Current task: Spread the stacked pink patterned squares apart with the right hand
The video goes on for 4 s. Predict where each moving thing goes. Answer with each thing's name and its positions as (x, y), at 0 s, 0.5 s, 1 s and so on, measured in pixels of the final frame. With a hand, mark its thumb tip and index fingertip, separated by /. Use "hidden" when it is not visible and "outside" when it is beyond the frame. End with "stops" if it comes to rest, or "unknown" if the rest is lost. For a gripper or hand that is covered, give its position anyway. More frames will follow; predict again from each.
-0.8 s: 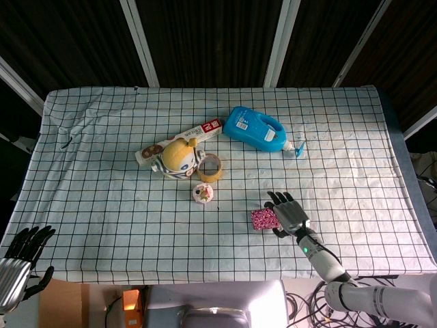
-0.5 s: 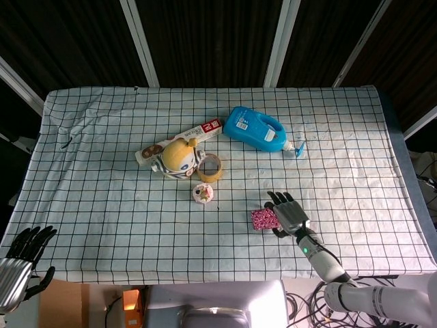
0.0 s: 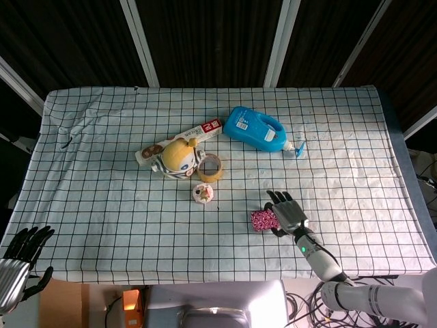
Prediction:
pink patterned square: (264, 219) (267, 216) (290, 198) stops
pink patterned square: hidden (266, 219) (266, 219) (266, 219) (266, 219) (266, 219) (266, 219) (267, 218) (272, 238)
right robot hand: (272, 229)/(266, 208) (274, 225)/(268, 204) (296, 208)/(292, 189) (299, 214)/(294, 183) (281, 225)/(273, 199) (274, 229)/(266, 206) (273, 228)/(266, 208) (274, 227)/(267, 206) (282, 246)/(272, 226)

